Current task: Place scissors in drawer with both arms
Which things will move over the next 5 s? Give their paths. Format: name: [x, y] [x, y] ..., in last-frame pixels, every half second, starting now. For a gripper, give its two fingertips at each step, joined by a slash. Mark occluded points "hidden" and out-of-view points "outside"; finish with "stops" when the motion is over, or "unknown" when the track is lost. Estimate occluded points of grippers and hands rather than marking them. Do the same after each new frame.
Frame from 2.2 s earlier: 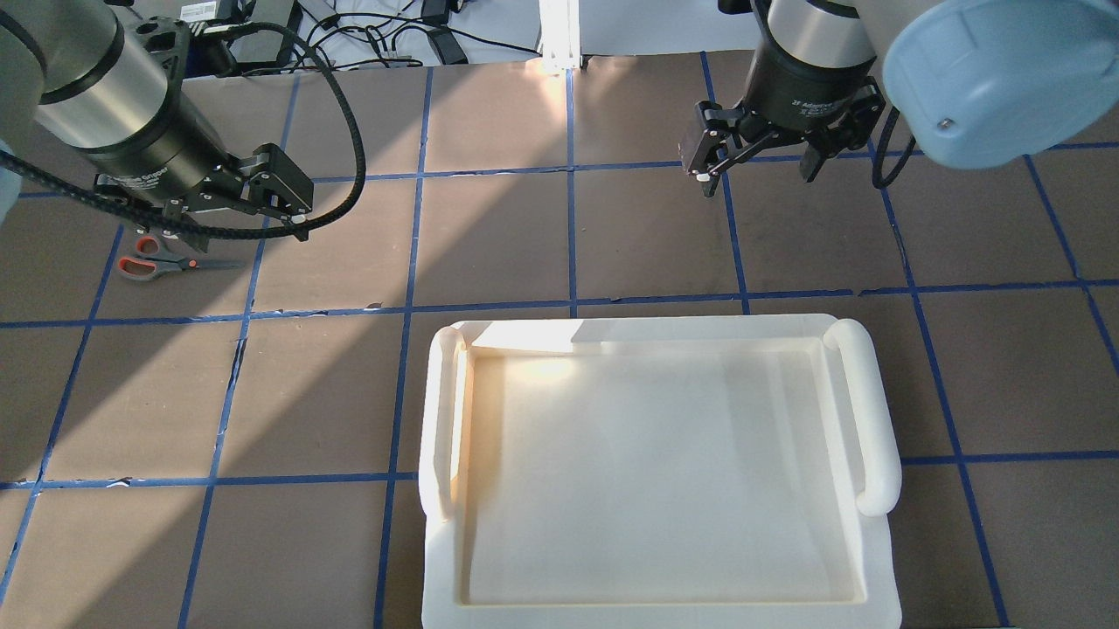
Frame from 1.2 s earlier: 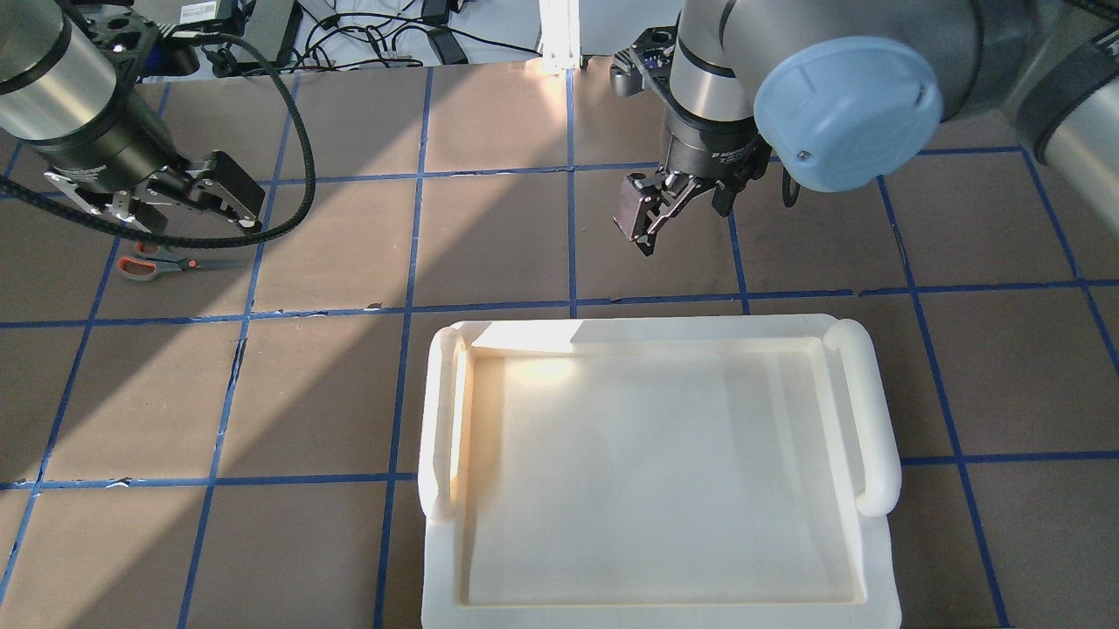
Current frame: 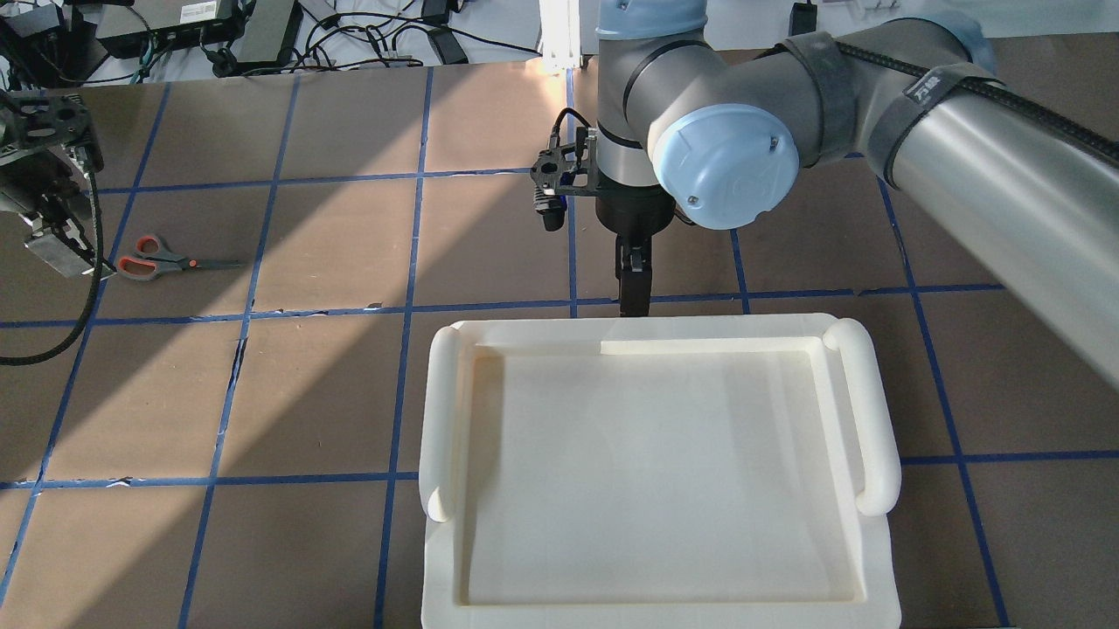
orange-handled scissors: [171, 260] [171, 260] [171, 260] [171, 260] [171, 260] [171, 260] [171, 260] [172, 257] [173, 250] [173, 242] [163, 225]
robot's left gripper: [98, 220]/[112, 274] [126, 225]/[125, 279] [157, 227]/[148, 279] [171, 231]/[159, 281] [174, 242]/[162, 290] [178, 243]/[167, 290] [186, 242]/[176, 288] [185, 248]/[178, 281] [183, 251]/[178, 269] [184, 237]/[179, 256] [172, 221]/[166, 240]
robot's right gripper: [630, 321]/[628, 262] [631, 336]/[618, 280] [627, 340]/[613, 286] [627, 348]/[613, 295] [627, 351]/[612, 299] [630, 355]/[614, 303] [628, 352]/[612, 300] [625, 343]/[609, 291] [623, 336]/[608, 284] [620, 326]/[605, 273] [619, 318]/[605, 265]

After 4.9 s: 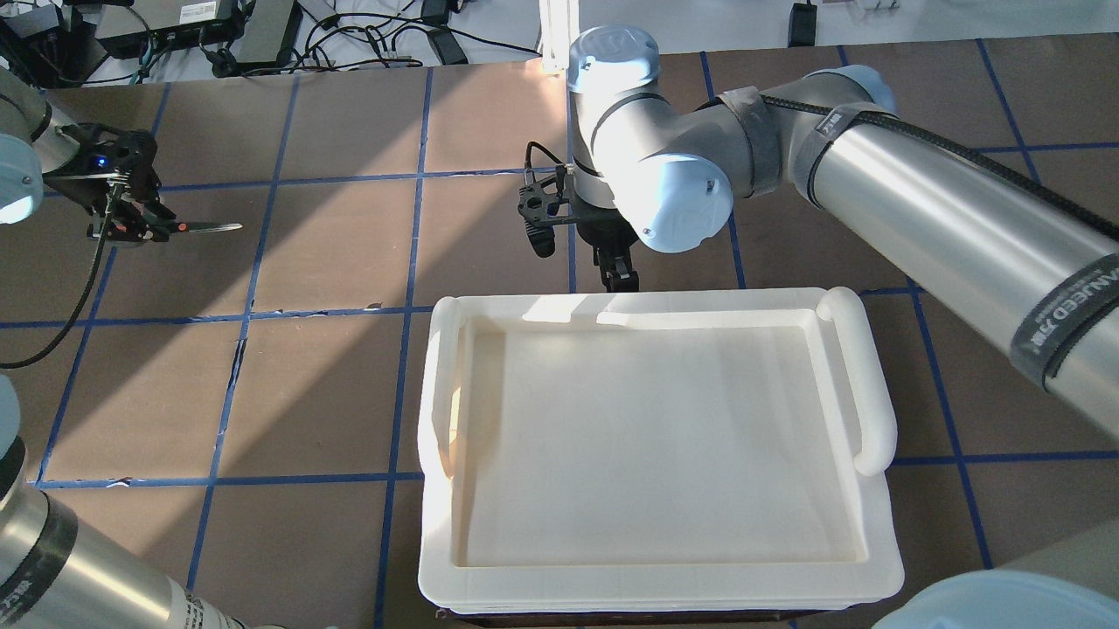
orange-handled scissors: [164, 225] [158, 218] [171, 209] [192, 208] [204, 210] [210, 211] [221, 211] [226, 211] [233, 211] [241, 210] [256, 207]
wooden drawer with white handle: hidden [622, 371] [621, 353] [623, 336] [626, 319] [624, 314] [620, 306] stops
white plastic tray: [657, 449] [659, 473] stops
robot's left gripper: [174, 223]/[168, 241] [160, 216]/[154, 235] [182, 205]/[176, 225] [204, 201]/[198, 221] [213, 204]/[206, 225] [225, 205]/[218, 225] [229, 206]/[223, 226] [234, 206]/[228, 226] [241, 206]/[234, 226] [243, 205]/[237, 225] [270, 199]/[265, 219]
robot's right gripper: [619, 319]/[604, 266] [620, 305]/[605, 252] [618, 287]/[603, 236] [620, 270]/[605, 220] [623, 250]/[609, 201] [617, 246]/[604, 196] [614, 242]/[601, 193] [612, 237]/[599, 188] [611, 237]/[599, 187] [610, 232]/[600, 182] [610, 210]/[607, 155]

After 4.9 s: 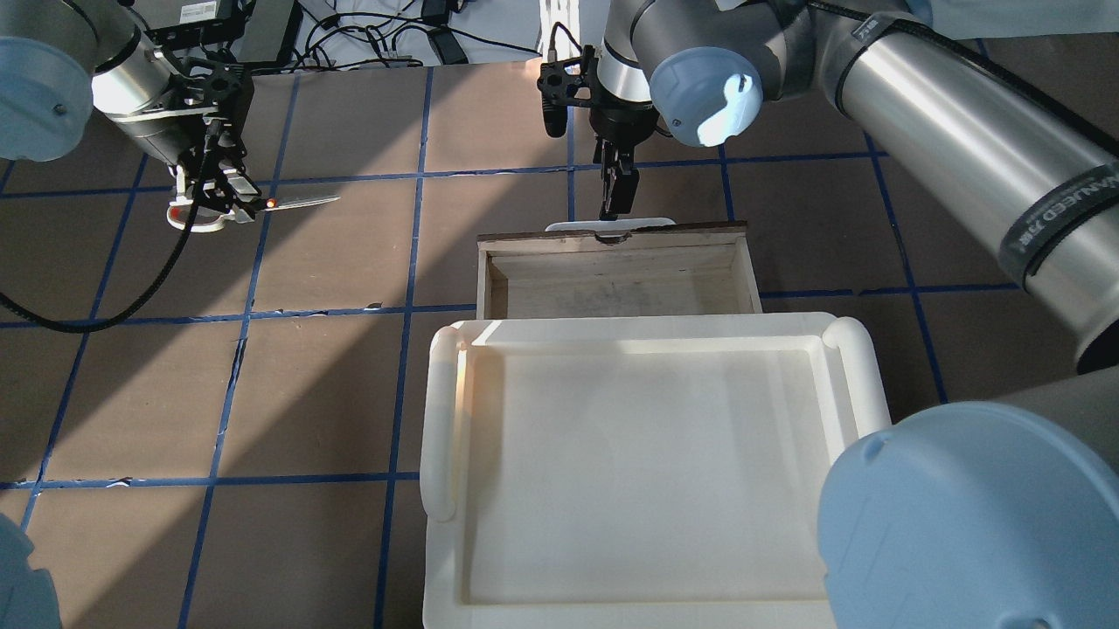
orange-handled scissors: [248, 208] [326, 206] [406, 219] [477, 244] [531, 274] [552, 286] [569, 307] stops
robot's left gripper: [264, 200]/[259, 220] [336, 197]/[332, 218] [415, 213]/[411, 234] [486, 240]/[484, 262] [541, 273]/[539, 295] [569, 286]/[567, 308] [575, 292]/[575, 317] [574, 252]/[581, 316] [485, 187]/[533, 235] [324, 165]/[395, 188] [271, 182]/[353, 189]
robot's right gripper: [609, 213]/[605, 159] [655, 169]/[671, 112] [744, 143]/[788, 92] [768, 139]/[836, 101] [771, 142]/[852, 116] [772, 140]/[858, 121] [772, 143]/[859, 125] [784, 153]/[876, 141] [783, 146]/[878, 144] stops

